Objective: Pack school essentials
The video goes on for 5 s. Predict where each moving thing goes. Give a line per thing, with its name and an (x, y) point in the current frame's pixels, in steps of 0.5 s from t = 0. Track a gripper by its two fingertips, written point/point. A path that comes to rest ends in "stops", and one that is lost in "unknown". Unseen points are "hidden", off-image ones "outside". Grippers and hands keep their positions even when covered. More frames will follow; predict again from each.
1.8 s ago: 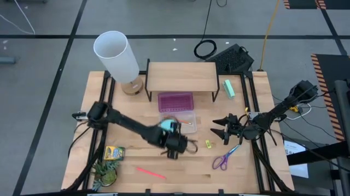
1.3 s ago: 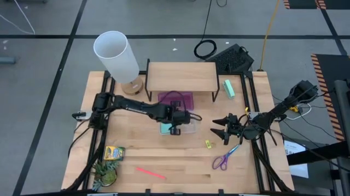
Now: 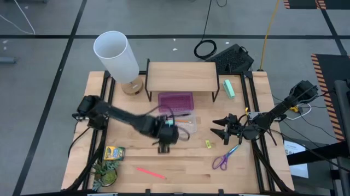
pink pen: (151, 173) hidden hidden hidden hidden hidden (172, 157) stops
robot's left gripper: (169, 132)/(169, 139) (159, 170)/(158, 178) (156, 170)/(155, 177) (156, 173)/(156, 174) (164, 162)/(164, 163) (177, 137)/(177, 137) (178, 126)/(178, 126) (178, 140)/(178, 145) (178, 149)/(179, 156) (178, 160)/(179, 167) (172, 155)/(173, 161)

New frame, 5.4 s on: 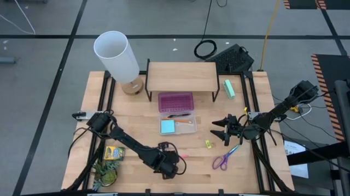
pink pen: (173, 158) (176, 162) (178, 167) (181, 171) (182, 169) (183, 166) (184, 164) hidden hidden hidden hidden
robot's left gripper: (171, 157)/(171, 160) (172, 155)/(172, 155) (177, 138)/(177, 138) (189, 168)/(188, 174) (186, 168)/(185, 173) (186, 167)/(186, 168) (187, 162)/(187, 163) (184, 134)/(184, 135) (182, 111)/(182, 112) (178, 110)/(178, 111) (178, 113)/(178, 115)
robot's right gripper: (210, 131)/(212, 123) (210, 131)/(212, 123) (210, 131)/(212, 123) (210, 132)/(211, 124) (196, 156)/(196, 145) (197, 155)/(199, 144) stops

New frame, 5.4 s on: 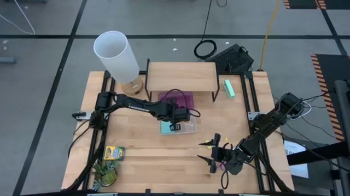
robot's left gripper: (177, 109)/(178, 115) (175, 120)/(176, 127) (145, 144)/(146, 150) (118, 145)/(120, 156) (115, 142)/(116, 155) (131, 138)/(129, 151) (137, 140)/(135, 154) (128, 141)/(127, 154) (130, 145)/(128, 159) (133, 145)/(131, 160) (133, 148)/(131, 163)

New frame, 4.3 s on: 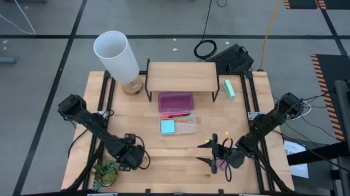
yellow crayon box: hidden hidden hidden hidden hidden (170, 120) (177, 124) (184, 127) (184, 127) hidden hidden
robot's left gripper: (133, 146)/(131, 160) (133, 146)/(131, 161) (132, 148)/(130, 162) (132, 151)/(131, 157) (155, 138)/(155, 143) (176, 118)/(176, 122) (182, 121)/(182, 125) (182, 117)/(181, 126) (182, 114)/(182, 122) (187, 134)/(186, 139) (185, 130)/(184, 133)

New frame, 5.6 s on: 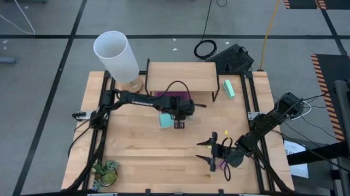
small yellow eraser: (208, 144) (208, 144) (208, 144) (208, 144) (208, 144) (208, 144) (208, 144) (211, 147) (212, 149) stops
robot's left gripper: (184, 112)/(184, 115) (182, 98)/(182, 101) (180, 106)/(181, 110) (186, 112)/(186, 115) (203, 131)/(203, 135) (211, 141)/(208, 150) (212, 140)/(208, 149) (209, 143)/(208, 148) (212, 143)/(210, 151) (215, 143)/(212, 154) (213, 149)/(212, 158)
robot's right gripper: (196, 155)/(197, 145) (196, 155)/(197, 144) (196, 155)/(197, 144) (196, 154)/(197, 144) (208, 147)/(210, 137) (211, 144)/(214, 134) stops

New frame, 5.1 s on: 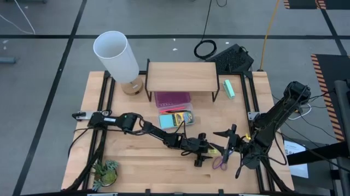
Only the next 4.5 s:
small yellow eraser: (213, 151) (213, 150) hidden hidden hidden hidden hidden hidden (167, 119) (167, 119)
robot's left gripper: (213, 149)/(212, 158) (212, 150)/(212, 153) (209, 141)/(209, 144) (196, 123)/(196, 126) (175, 113)/(176, 116) (167, 116)/(169, 119) (168, 114)/(172, 122) (175, 119)/(177, 129) (177, 137)/(178, 148) (180, 147)/(180, 159)
robot's right gripper: (210, 143)/(213, 133) (210, 143)/(213, 133) (210, 143)/(213, 134) (211, 144)/(214, 135) (211, 146)/(214, 136) (209, 144)/(213, 134) (209, 144)/(212, 134) (208, 143)/(211, 134) (205, 154)/(205, 144) (200, 160)/(199, 150)

